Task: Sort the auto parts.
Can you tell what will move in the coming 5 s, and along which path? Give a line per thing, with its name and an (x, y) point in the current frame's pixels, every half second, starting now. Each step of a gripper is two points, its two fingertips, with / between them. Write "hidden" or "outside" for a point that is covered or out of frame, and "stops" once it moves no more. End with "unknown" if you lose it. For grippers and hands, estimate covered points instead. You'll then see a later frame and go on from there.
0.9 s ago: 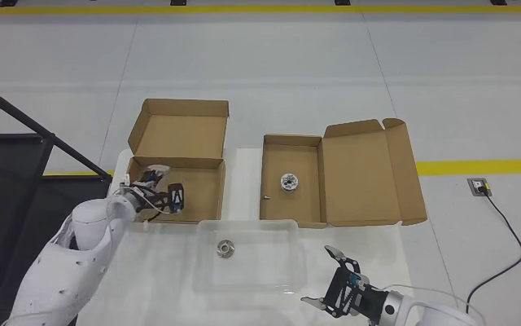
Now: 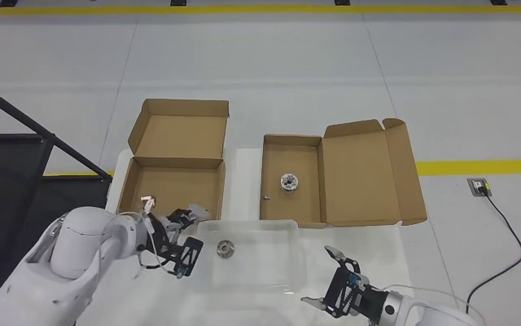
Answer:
round silver metal flange: (225, 249) (225, 249) (225, 249) (225, 249) hidden hidden hidden hidden hidden (173, 205) hidden
robot's left gripper: (207, 207)/(187, 254) (232, 220)/(204, 263) (237, 234)/(211, 271) (235, 240)/(216, 265) (237, 243)/(220, 264) (235, 241)/(221, 257) (236, 242)/(230, 249) (244, 237)/(238, 244) (209, 204)/(205, 213) (175, 200)/(175, 209) (180, 197)/(181, 205)

